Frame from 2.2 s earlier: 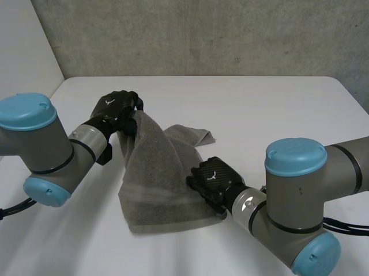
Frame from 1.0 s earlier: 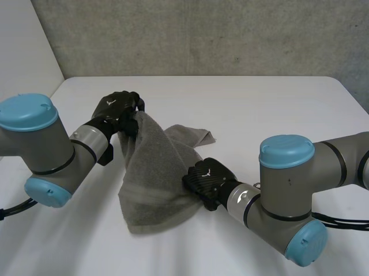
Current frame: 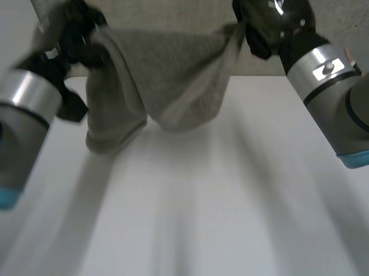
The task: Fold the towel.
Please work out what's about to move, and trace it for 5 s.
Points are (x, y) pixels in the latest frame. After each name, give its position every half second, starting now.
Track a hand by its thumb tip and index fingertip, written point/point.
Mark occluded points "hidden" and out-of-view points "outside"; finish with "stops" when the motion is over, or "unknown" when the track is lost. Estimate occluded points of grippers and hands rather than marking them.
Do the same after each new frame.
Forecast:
grey towel: (156, 81) (180, 181) (197, 182) (197, 182) (191, 183) (191, 125) (190, 28) (188, 123) (185, 143) (184, 144) (186, 126)
left robot hand: (105, 61)/(105, 38) (190, 231)/(201, 208) (155, 162)/(164, 99) (130, 173)/(146, 133) (124, 196)/(140, 164) (112, 125)/(121, 106) (92, 29)/(97, 10) (120, 160)/(131, 127) (110, 173)/(125, 137) (94, 171)/(108, 146) (81, 131)/(91, 114)
right robot hand: (259, 54)/(241, 24) (270, 159)/(248, 144) (274, 161)/(246, 120) (278, 173)/(253, 133) (281, 191)/(259, 159) (286, 133)/(270, 109) (297, 40)/(286, 14) (277, 148)/(258, 127) (275, 173)/(253, 153) (276, 175)/(253, 154) (293, 133)/(271, 108)

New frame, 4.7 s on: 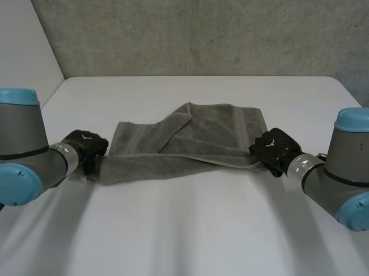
grey towel: (183, 144) (187, 114) (222, 155) (196, 32) (191, 132) (194, 133) (194, 133) (192, 133) (188, 134) (183, 132) (182, 130)
left robot hand: (89, 173)/(101, 156) (76, 103)/(84, 85) (102, 114)/(110, 97) (77, 8)/(84, 0) (114, 160)/(125, 142) (107, 151)/(118, 131) (98, 140)/(108, 121) (91, 134)/(101, 116) (79, 127)/(87, 109) (72, 122)/(79, 103) (70, 121)/(78, 103)
right robot hand: (276, 175)/(253, 154) (305, 105)/(283, 78) (313, 111)/(288, 93) (318, 17)/(303, 0) (276, 174)/(254, 154) (272, 168)/(258, 133) (264, 172)/(254, 134) (258, 178)/(251, 151) (248, 182)/(242, 156) (259, 166)/(248, 151) (270, 159)/(258, 142)

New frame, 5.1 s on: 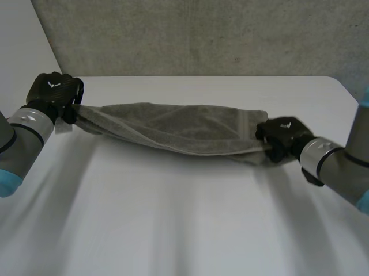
grey towel: (182, 129) (206, 117) (204, 87) (196, 116) (194, 139) (192, 142) (190, 143) (190, 144) (190, 142) (194, 136) (204, 146)
left robot hand: (70, 121)/(78, 103) (65, 102)/(73, 78) (81, 50)/(88, 29) (97, 111)/(107, 91) (101, 168)/(117, 144) (91, 169)/(106, 147) (89, 176)/(104, 155) (94, 190)/(112, 168) (88, 184)/(105, 162) (84, 166)/(100, 146) (74, 150)/(89, 129)
right robot hand: (272, 159)/(260, 140) (326, 101)/(302, 75) (317, 40)/(303, 17) (293, 115)/(276, 93) (282, 169)/(262, 146) (281, 174)/(262, 151) (282, 174)/(262, 152) (282, 174)/(262, 152) (283, 172)/(263, 150) (297, 158)/(276, 135) (325, 152)/(298, 129)

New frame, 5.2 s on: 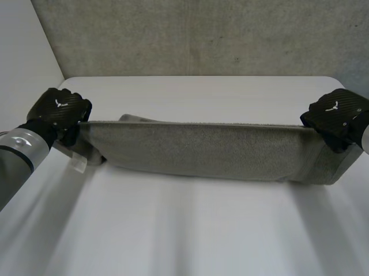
grey towel: (209, 150) (210, 75) (200, 123) (203, 140) (211, 159) (210, 152) (210, 154) (209, 153) (221, 154) (230, 157) (224, 159)
left robot hand: (70, 143)/(84, 122) (74, 66)/(87, 44) (72, 124)/(87, 106) (57, 145)/(77, 122) (99, 144)/(114, 128) (113, 136)/(129, 103) (114, 149)/(131, 100) (114, 160)/(129, 107) (115, 164)/(131, 110) (116, 156)/(132, 100) (130, 156)/(148, 98)
right robot hand: (336, 150)/(307, 126) (348, 43)/(328, 24) (324, 144)/(300, 120) (353, 151)/(323, 123) (322, 149)/(300, 129) (306, 138)/(289, 107) (311, 159)/(292, 119) (315, 174)/(299, 144) (335, 175)/(320, 153) (291, 139)/(273, 115) (260, 143)/(238, 112)

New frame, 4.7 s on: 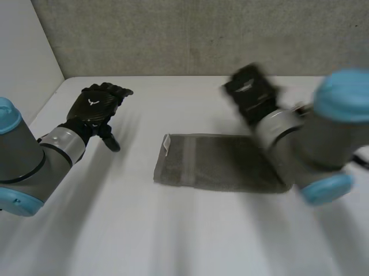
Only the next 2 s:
grey towel: (228, 158) (221, 160) (216, 162) (209, 159) (189, 159)
left robot hand: (117, 150)/(133, 93) (139, 159)/(159, 101) (157, 167)/(180, 108) (150, 159)/(170, 99) (128, 133)/(138, 68)
right robot hand: (249, 117)/(228, 93) (267, 160)/(245, 125) (282, 194)/(262, 160) (259, 172)/(241, 147) (172, 179)/(151, 156)

